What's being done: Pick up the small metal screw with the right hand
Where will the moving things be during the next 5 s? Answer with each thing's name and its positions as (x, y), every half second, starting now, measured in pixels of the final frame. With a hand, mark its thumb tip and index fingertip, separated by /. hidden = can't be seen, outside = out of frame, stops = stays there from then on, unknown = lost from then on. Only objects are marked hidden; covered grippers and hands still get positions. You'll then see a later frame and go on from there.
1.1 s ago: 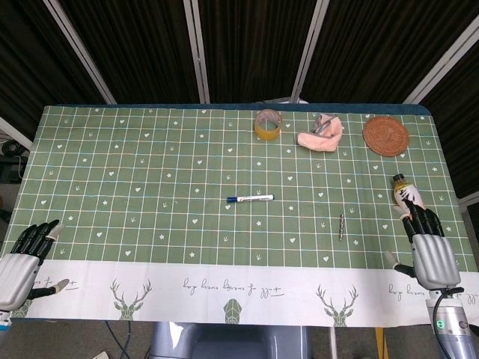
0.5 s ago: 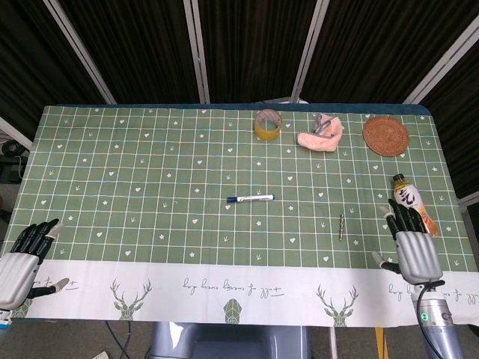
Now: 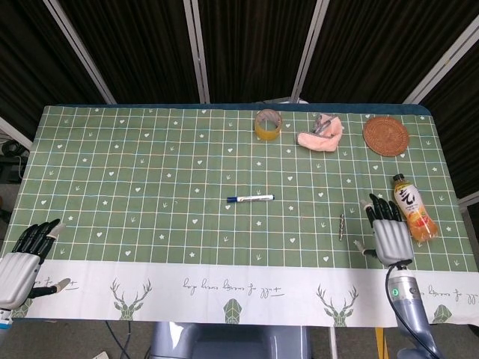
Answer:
right robot hand: (355, 241)/(361, 200) (355, 236)/(359, 197) (350, 234)/(354, 196) (345, 236)/(350, 198) (340, 235)/(346, 198) (334, 233)/(341, 197) (330, 229)/(336, 193) (326, 226)/(332, 195) (328, 227)/(329, 212) (325, 230)/(325, 220) (324, 227)/(325, 221)

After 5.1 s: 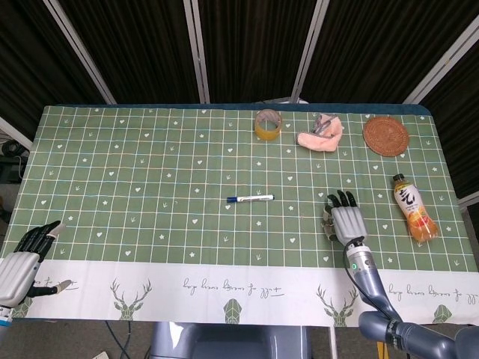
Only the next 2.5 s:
small metal screw: (335, 224) (335, 225) (334, 222) (332, 213) (329, 206) (320, 207)
right robot hand: (324, 227)/(325, 221) (325, 228)/(325, 222) (323, 225)/(324, 220) (319, 216)/(321, 211) (316, 210)/(317, 205) (307, 211)/(308, 206)

